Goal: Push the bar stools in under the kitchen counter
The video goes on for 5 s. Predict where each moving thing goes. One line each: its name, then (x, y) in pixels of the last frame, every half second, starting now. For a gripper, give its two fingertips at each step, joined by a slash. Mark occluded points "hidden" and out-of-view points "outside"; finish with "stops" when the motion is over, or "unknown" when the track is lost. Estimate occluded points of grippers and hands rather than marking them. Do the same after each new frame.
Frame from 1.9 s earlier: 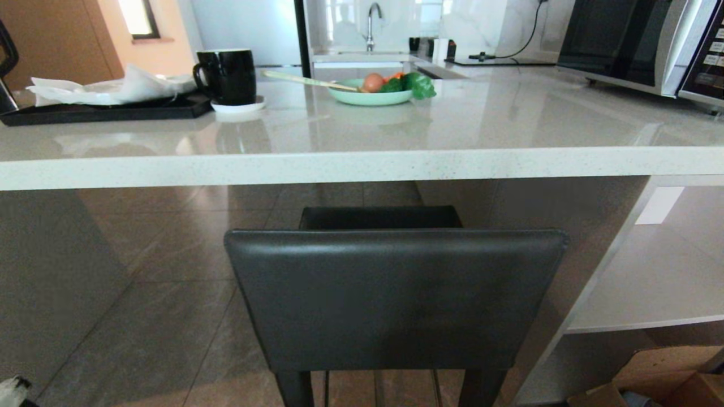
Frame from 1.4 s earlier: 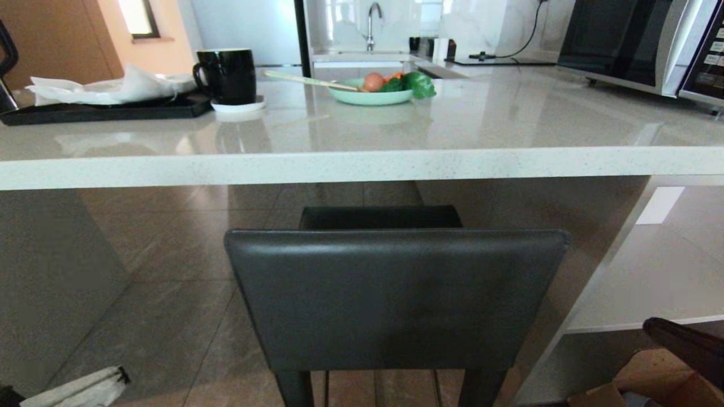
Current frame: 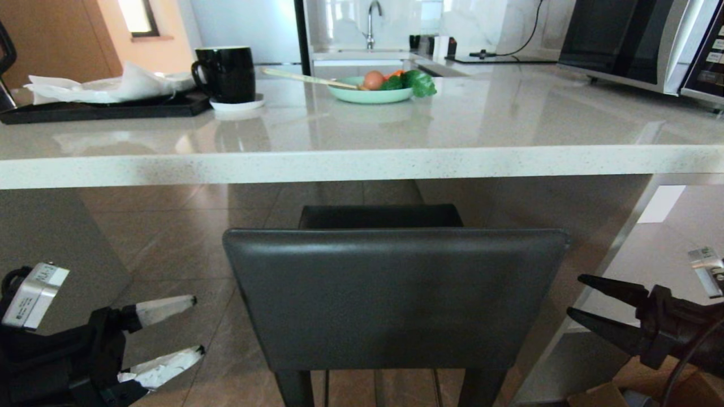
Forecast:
dark leather bar stool: hidden hidden hidden hidden hidden hidden hidden (45, 330) (54, 318) (66, 303) (66, 303)
robot's left gripper: (196, 292)/(201, 344) (223, 275)/(225, 330) (245, 273)/(247, 323) (272, 270)/(271, 327) (278, 270)/(281, 331) (284, 279)/(288, 343) (285, 280)/(288, 344) (283, 283)/(286, 350) (283, 285)/(285, 352) (280, 279)/(286, 343) (237, 274)/(256, 318)
robot's right gripper: (566, 308)/(577, 274) (538, 308)/(533, 266) (522, 309)/(509, 264) (502, 325)/(485, 274) (498, 324)/(481, 273) (496, 329)/(478, 276) (496, 334)/(478, 280) (498, 344)/(478, 287) (496, 347)/(475, 289) (493, 342)/(476, 286) (520, 310)/(513, 269)

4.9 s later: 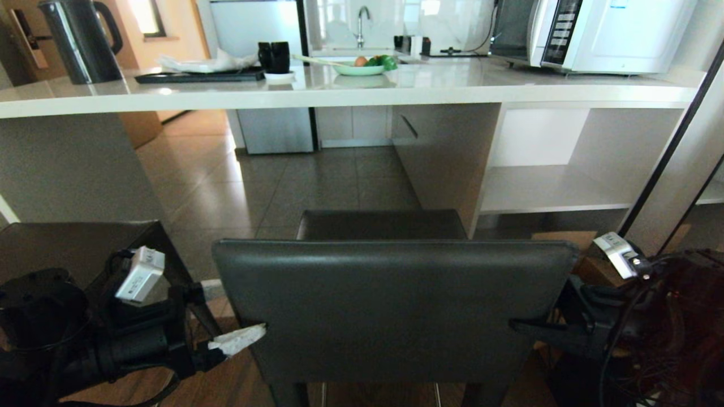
robot's left gripper: (247, 274)/(265, 320) (151, 276)/(180, 304) (100, 244)/(141, 258) (85, 242)/(157, 237) (57, 265)/(143, 258) outside/(37, 296) outside/(18, 406) outside outside outside outside
robot's right gripper: (512, 315)/(504, 272) (576, 288)/(579, 257) (589, 250)/(611, 235) (594, 199)/(655, 205) (625, 218)/(700, 225) outside outside outside outside outside outside

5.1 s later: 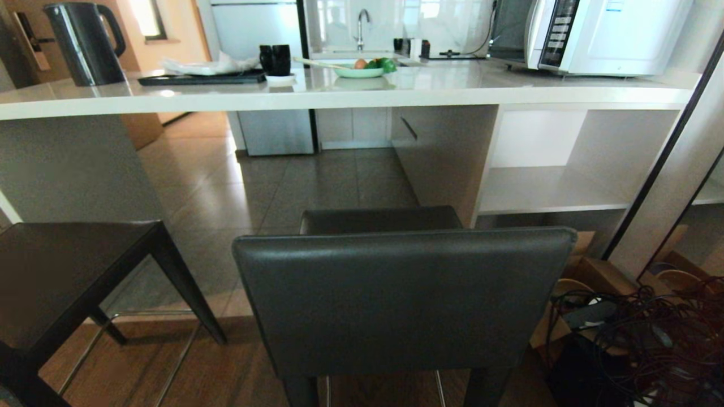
dark leather bar stool: (403, 304) (403, 304) (403, 304) (403, 304) (403, 304) (403, 304) (401, 301) (399, 296) (398, 294) (438, 293) (500, 291)
dark leather bar stool: (66, 303) (66, 303) (66, 303) (66, 303) (66, 303) (66, 303) (68, 302) (71, 301) (72, 301) (83, 303) (101, 307)

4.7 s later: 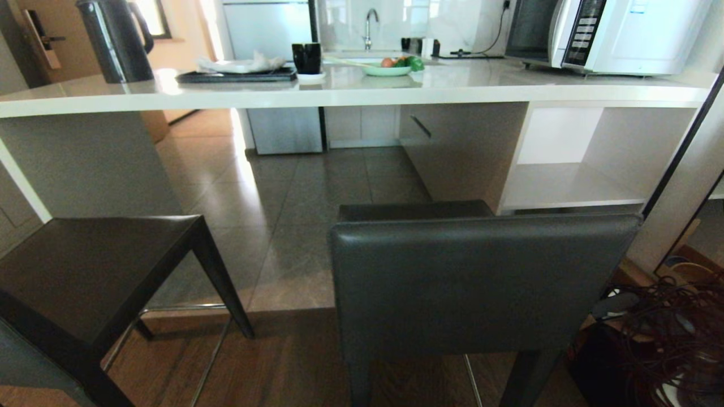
dark leather bar stool: (471, 292) (526, 290) (566, 288) (568, 279) (548, 265) (570, 265) (604, 266) (621, 267) (628, 267) stops
dark leather bar stool: (90, 305) (110, 308) (127, 310) (140, 302) (147, 289) (153, 295) (180, 299) (226, 301) (283, 301) (305, 300) (304, 300)

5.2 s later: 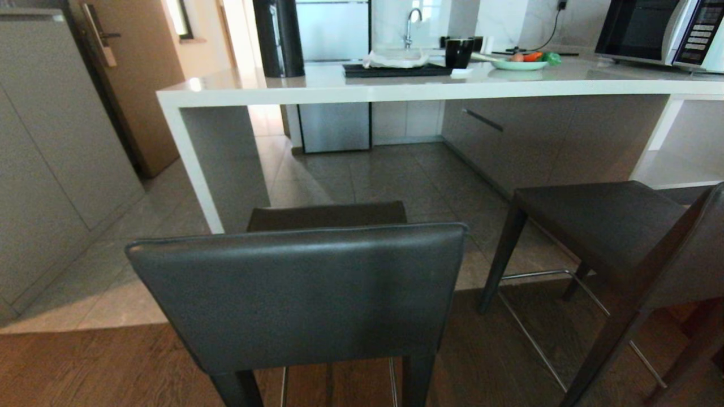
robot's left gripper: outside outside outside outside outside outside outside (114, 359)/outside (55, 232)/(68, 256) (69, 270)/(68, 310) (126, 270)/(109, 310)
robot's right gripper: outside outside outside outside outside outside (687, 355)/(684, 276) (622, 334)/(596, 265) (661, 303)/(638, 263) (613, 351)/(572, 295) (518, 309)/(504, 269)

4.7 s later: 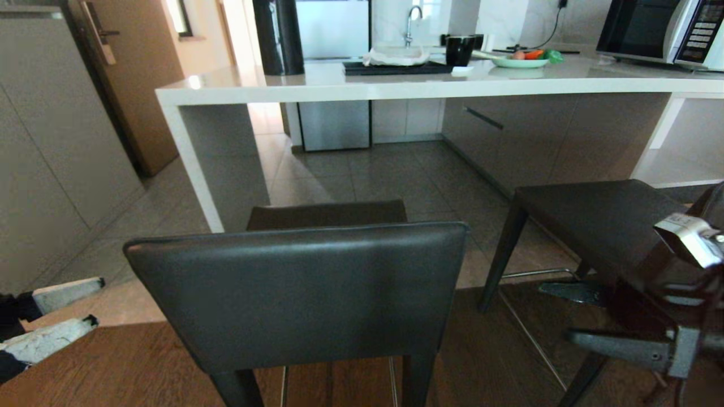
dark leather bar stool: (629, 265) (629, 265) (629, 265) (629, 265) (629, 265) (629, 265) (629, 265) (635, 271) (640, 277) (645, 283) (645, 283)
dark leather bar stool: (303, 300) (303, 300) (303, 300) (303, 300) (302, 299) (300, 296) (297, 294) (293, 291) (289, 287) (286, 285) (290, 281)
robot's left gripper: (104, 271)/(92, 312) (142, 274)/(123, 311) (159, 271)/(143, 305) (186, 268)/(176, 312) (218, 273)/(203, 322) (216, 275)/(200, 325) (219, 274)/(203, 326) (222, 274)/(205, 327) (221, 274)/(205, 328) (225, 270)/(208, 323) (234, 243)/(224, 283)
robot's right gripper: (565, 323)/(540, 278) (482, 316)/(472, 274) (446, 289)/(445, 256) (416, 289)/(418, 257) (408, 286)/(412, 254) (392, 281)/(402, 249) (392, 283)/(401, 251) (392, 282)/(401, 250) (384, 258)/(396, 229) (375, 264)/(390, 235) (376, 274)/(388, 242)

